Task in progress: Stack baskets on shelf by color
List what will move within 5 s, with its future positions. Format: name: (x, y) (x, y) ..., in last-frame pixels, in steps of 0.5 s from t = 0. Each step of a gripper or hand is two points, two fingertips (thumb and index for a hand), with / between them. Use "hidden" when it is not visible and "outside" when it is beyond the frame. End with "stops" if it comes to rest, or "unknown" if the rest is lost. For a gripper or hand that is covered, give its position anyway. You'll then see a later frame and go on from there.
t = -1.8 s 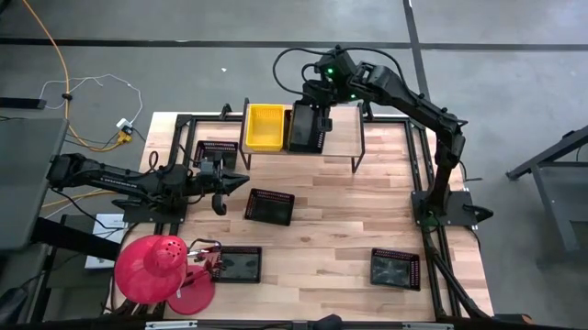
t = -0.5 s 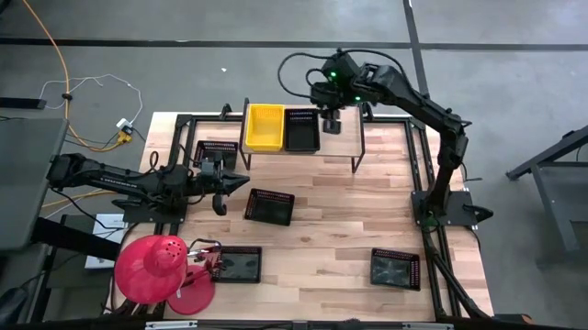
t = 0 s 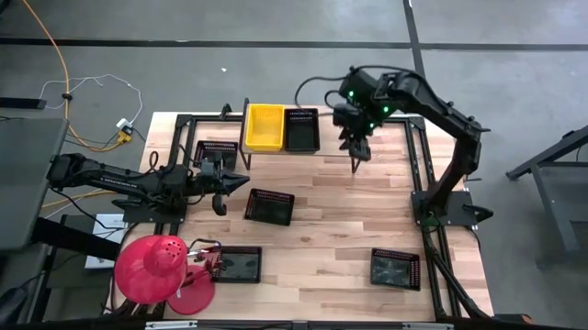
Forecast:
black plastic basket: (395, 269) (395, 269) (395, 269) (395, 269) (395, 269) (395, 269) (395, 269) (395, 268) (373, 239) (337, 190) (307, 148)
robot's left gripper: (250, 179)/(250, 179) (250, 179)/(250, 179) (249, 178)/(249, 178) (249, 178)/(249, 178) (250, 186)/(250, 186) stops
robot's right gripper: (340, 150)/(340, 141) (339, 169)/(338, 159) (355, 174)/(355, 165) (372, 182)/(374, 175) (367, 199)/(369, 191) (375, 221)/(378, 214) (392, 251)/(395, 243) (394, 256)/(397, 249) (387, 254)/(387, 253) (338, 176)/(338, 176) (304, 122)/(304, 122)

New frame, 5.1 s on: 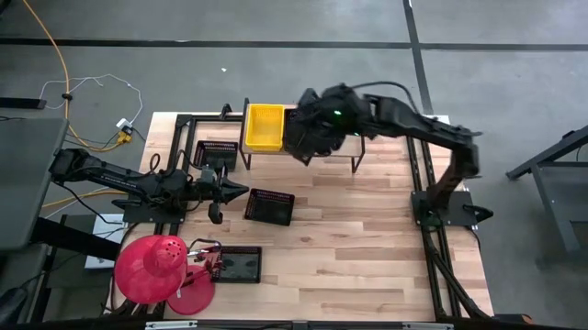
black plastic basket: (301, 139) (304, 118) (309, 125) (309, 129) (304, 130) (304, 129) (304, 129) (305, 128) (304, 127) stops
human hand: outside (318, 321)/(341, 303) (318, 324)/(333, 298) (315, 325)/(327, 294) (307, 323)/(327, 288) (307, 321)/(331, 289) (310, 319)/(337, 291) (313, 317)/(345, 291) (329, 314)/(364, 292) (360, 310)/(395, 296) (370, 316)/(405, 308)
robot's left gripper: (249, 189)/(249, 189) (249, 185)/(249, 185) (248, 177)/(248, 177) (247, 174)/(247, 174) (247, 172)/(247, 172) (247, 172)/(247, 172) (247, 172)/(247, 172) (247, 172)/(247, 172) (247, 172)/(247, 172) (247, 173)/(247, 173) (246, 160)/(246, 160)
robot's right gripper: (300, 120)/(300, 120) (296, 107)/(296, 107) (299, 118)/(299, 118) (300, 125)/(300, 125) (297, 119)/(297, 119) (298, 118)/(298, 118) (296, 117)/(296, 117) (301, 115)/(301, 115) (302, 116)/(295, 109) (317, 98)/(315, 92) (332, 113)/(332, 113)

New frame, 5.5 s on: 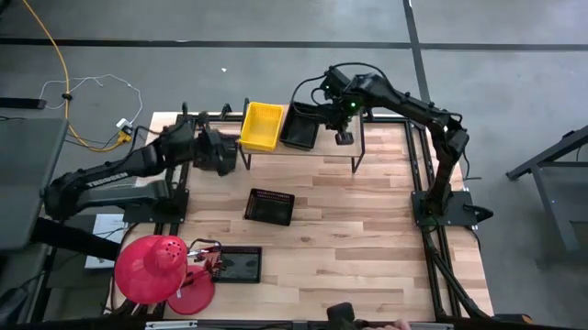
human hand: (365, 328)/(398, 321) (363, 323)/(397, 317) (361, 317)/(396, 312) (369, 316)/(405, 313) outside outside outside outside outside outside outside
robot's left gripper: (241, 137)/(241, 137) (242, 124)/(242, 124) (245, 124)/(245, 124) (235, 116)/(235, 116) (238, 142)/(238, 142) (239, 177)/(239, 177) (237, 194)/(237, 194) (236, 196)/(236, 196) (247, 198)/(247, 198) (248, 200)/(248, 200) (247, 203)/(247, 203)
robot's right gripper: (326, 129)/(326, 129) (319, 122)/(319, 122) (315, 118)/(315, 118) (328, 111)/(328, 111) (333, 139)/(333, 139) (320, 194)/(320, 194) (294, 218)/(294, 218) (277, 217)/(279, 214) (295, 211)/(301, 205) (288, 209)/(295, 205) (287, 209)/(293, 206)

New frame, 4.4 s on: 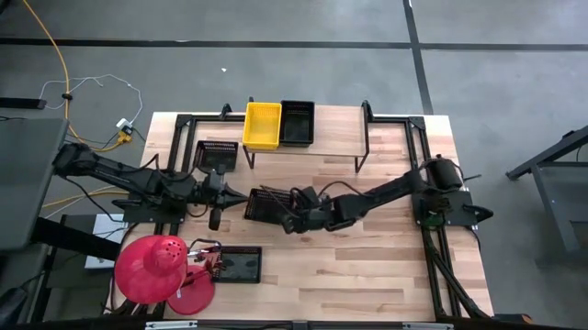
black plastic basket: (269, 207) (273, 212) (280, 215) (297, 201) (310, 157) (305, 121) (300, 105) (300, 111) (299, 116) (298, 117) (297, 121)
robot's right gripper: (288, 211)/(295, 207) (286, 209)/(293, 206) (294, 204)/(294, 204) (309, 183)/(309, 183) (318, 126)/(318, 126) (305, 93)/(305, 93) (300, 81)/(300, 81) (299, 91)/(299, 91) (298, 92)/(298, 92) (298, 95)/(298, 91) (303, 97)/(303, 85)

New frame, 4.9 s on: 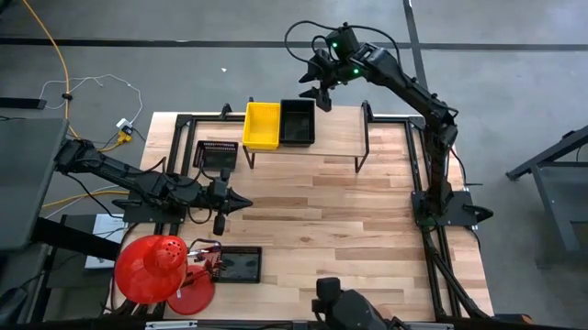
robot's left gripper: (253, 204)/(253, 204) (254, 189)/(254, 189) (256, 178)/(256, 178) (257, 175)/(257, 175) (257, 176)/(257, 176) (257, 176)/(257, 176) (257, 176)/(257, 176) (256, 193)/(255, 201) (250, 226)/(246, 240) (248, 236)/(245, 251) (242, 245)/(240, 252)
robot's right gripper: (299, 97)/(299, 84) (326, 128)/(324, 119) (350, 136)/(349, 127) (346, 158)/(346, 148) (345, 162)/(345, 153) (342, 163)/(342, 162) (342, 167)/(342, 167) (342, 169)/(342, 168) (337, 174)/(337, 174) stops

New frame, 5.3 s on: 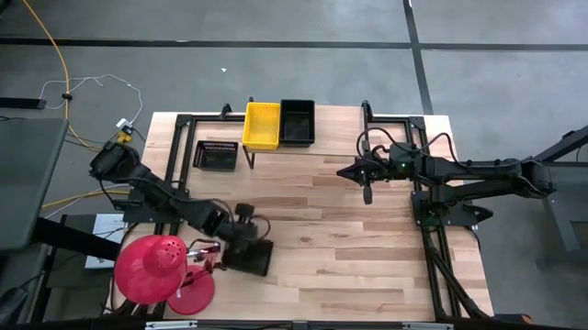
black plastic basket: (247, 255) (292, 218) (322, 185) (344, 156) (338, 134) (336, 135) (335, 141) stops
robot's left gripper: (253, 239)/(253, 239) (293, 204)/(293, 204) (318, 174)/(318, 174) (335, 140)/(335, 140) (324, 127)/(324, 127) (321, 126)/(322, 126) (318, 125)/(325, 126) (322, 115)/(333, 120) (328, 103)/(338, 113) (313, 210)/(313, 211) (286, 216)/(286, 216)
robot's right gripper: (336, 173)/(336, 173) (335, 170)/(335, 170) (356, 152)/(356, 152) (366, 149)/(366, 149) (362, 147)/(362, 147) (362, 147)/(362, 147) (362, 147)/(362, 147) (361, 148)/(361, 148) (358, 150)/(358, 150) (339, 178)/(339, 178) (335, 190)/(335, 190)

